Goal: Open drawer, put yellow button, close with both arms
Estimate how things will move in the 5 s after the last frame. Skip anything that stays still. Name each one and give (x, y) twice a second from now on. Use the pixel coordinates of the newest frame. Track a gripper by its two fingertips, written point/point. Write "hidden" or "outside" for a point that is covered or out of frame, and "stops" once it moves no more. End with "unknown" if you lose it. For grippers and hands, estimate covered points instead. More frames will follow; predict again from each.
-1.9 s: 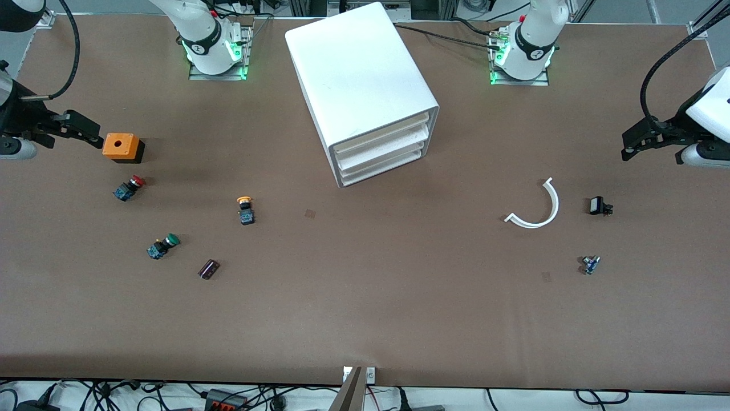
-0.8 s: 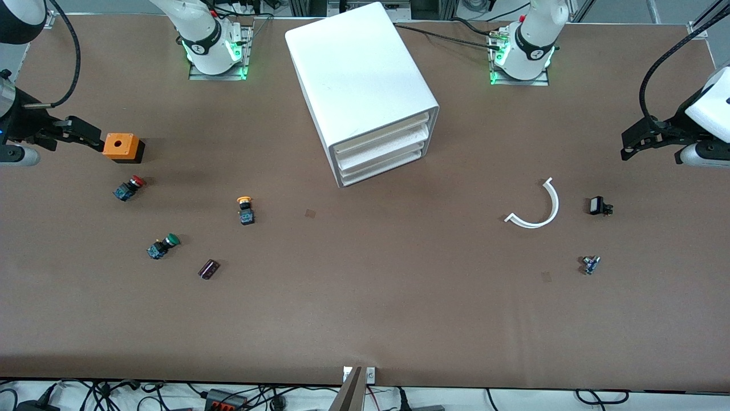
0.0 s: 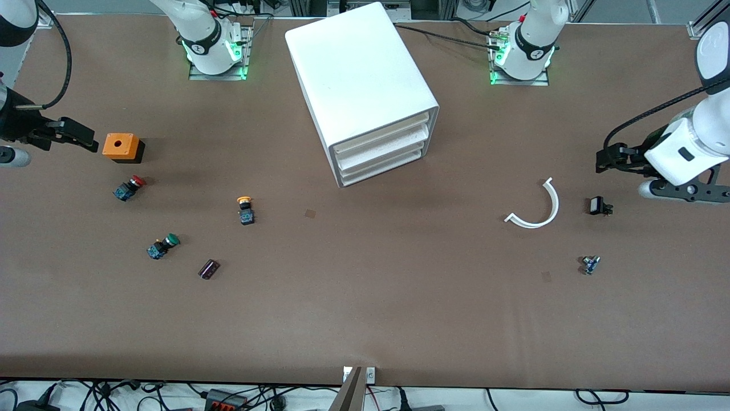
yellow push button: (245, 210) (245, 210) (245, 210) (245, 210) (245, 210) (245, 210) (245, 210) (245, 210) (241, 210) (219, 211) (200, 212)
white drawer: (371, 100) (371, 100) (371, 100) (371, 100) (371, 100) (371, 100) (371, 100) (371, 101) (374, 108) (385, 134) (395, 158)
robot's left gripper: (598, 168)/(642, 173) (550, 153)/(591, 165) (508, 144)/(538, 166) (455, 144)/(472, 166) (416, 140)/(422, 161) (410, 136)/(412, 149) (401, 123)/(401, 135) (399, 124)/(399, 127) (401, 130)/(401, 133) (417, 158)/(416, 161) (429, 179)/(429, 183)
robot's right gripper: (51, 147)/(95, 148) (86, 161)/(127, 159) (153, 184)/(191, 177) (185, 196)/(220, 187) (210, 209)/(242, 201) (226, 214)/(256, 208) (230, 214)/(259, 208) (232, 212)/(257, 207) (238, 211)/(250, 209) (218, 217)/(232, 216) (194, 210)/(210, 212)

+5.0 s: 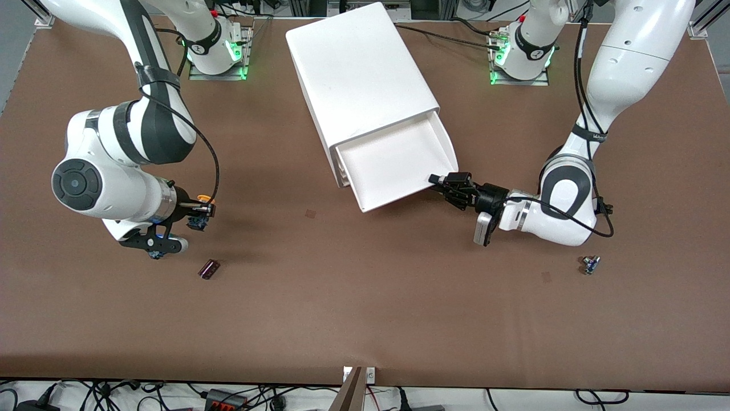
yellow push button: (200, 212) (194, 214) (194, 213) (250, 192) (306, 174) (355, 166) (382, 159) (391, 159) stops
robot's left gripper: (429, 179)/(430, 184) (443, 179)/(445, 193) (464, 181)/(479, 192) (523, 202)/(553, 216) (567, 222)/(607, 236) (585, 215)/(628, 222) (584, 173)/(629, 177) (590, 161)/(635, 164) stops
robot's right gripper: (194, 210)/(209, 212) (189, 210)/(205, 213) (181, 210)/(195, 216) (234, 194)/(246, 205) (301, 166)/(310, 179) (358, 159)/(363, 174) (385, 151)/(388, 166) (392, 151)/(396, 164) (394, 145)/(400, 167) (392, 139)/(400, 172) (389, 143)/(395, 176)

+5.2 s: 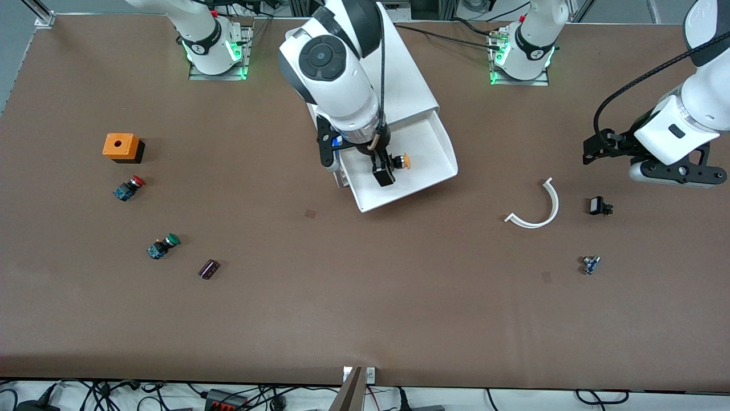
yellow push button: (392, 163) (392, 163) (392, 163) (392, 163) (392, 162) (388, 158) (380, 137) hidden hidden hidden hidden
white drawer: (395, 158) (395, 158) (395, 158) (395, 158) (394, 157) (389, 151) (379, 123) (372, 104) stops
robot's left gripper: (586, 161)/(630, 165) (582, 167)/(625, 172) (554, 182)/(594, 185) (470, 204)/(506, 197) (413, 203)/(447, 195) (399, 198)/(432, 189) (388, 174)/(421, 168) (380, 157)/(413, 151) (377, 151)/(410, 145) (388, 165)/(422, 159) (460, 204)/(498, 203)
robot's right gripper: (384, 146)/(391, 180) (344, 150)/(352, 187) (273, 170)/(295, 201) (197, 197)/(223, 222) (160, 194)/(193, 212) (147, 193)/(183, 206) (115, 200)/(155, 213) (57, 202)/(99, 209) (32, 179)/(77, 184) (35, 167)/(80, 172) (45, 161)/(89, 165)

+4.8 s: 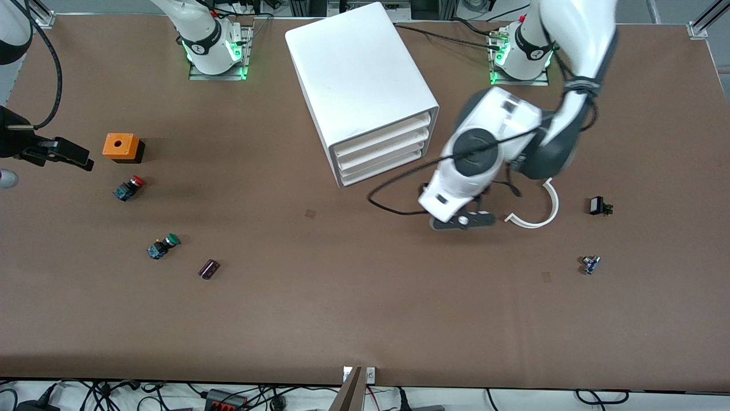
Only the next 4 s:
robot's left gripper: (431, 196)/(467, 193) (515, 213)/(555, 215) (588, 194)/(635, 203) (608, 164)/(659, 171) (605, 155)/(652, 162) stops
robot's right gripper: (45, 162)/(89, 167) (39, 159)/(84, 163) (41, 157)/(86, 160) (45, 158)/(89, 161) (44, 158)/(89, 161) (43, 151)/(88, 154) (46, 148)/(91, 151) stops

